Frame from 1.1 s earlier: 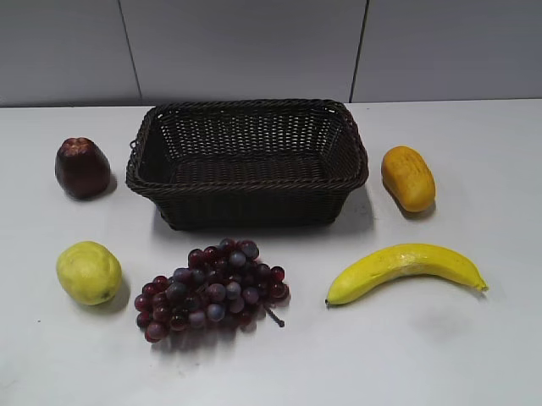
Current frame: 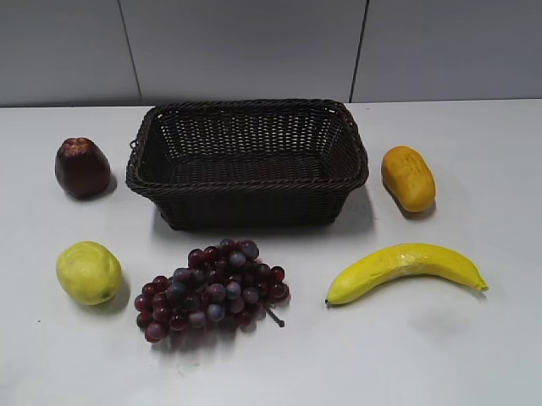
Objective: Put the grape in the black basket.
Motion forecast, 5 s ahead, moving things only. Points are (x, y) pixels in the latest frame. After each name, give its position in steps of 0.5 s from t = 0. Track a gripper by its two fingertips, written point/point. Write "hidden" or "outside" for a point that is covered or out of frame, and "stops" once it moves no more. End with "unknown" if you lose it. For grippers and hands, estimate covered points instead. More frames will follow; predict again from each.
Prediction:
bunch of purple grapes: (211, 288) (211, 288) (211, 288) (211, 288) (211, 289) (211, 292) (213, 295) (213, 287) (213, 216) (232, 55) (241, 126)
robot's right gripper: outside outside (375, 185)/(423, 170) (212, 279)/(257, 235) (200, 295)/(230, 234) (196, 310)/(221, 253) (200, 320)/(216, 282) (204, 313)/(216, 285) (180, 183)/(190, 168) (220, 3)/outside (230, 107)/(239, 101)

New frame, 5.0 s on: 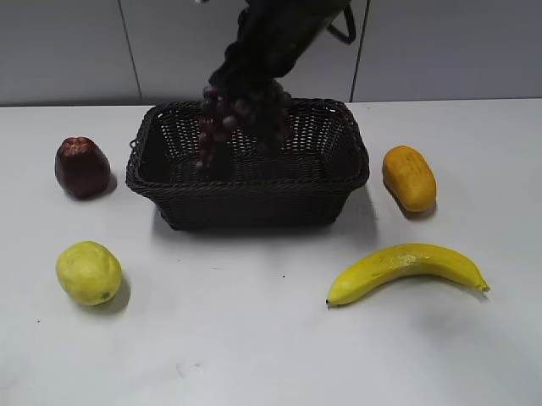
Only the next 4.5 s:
bunch of purple grapes: (243, 121) (225, 160) (217, 162) stops
robot's right gripper: (230, 99)/(239, 93) (217, 144)/(250, 127) (244, 83)/(285, 63) outside (536, 44)/outside outside outside stops

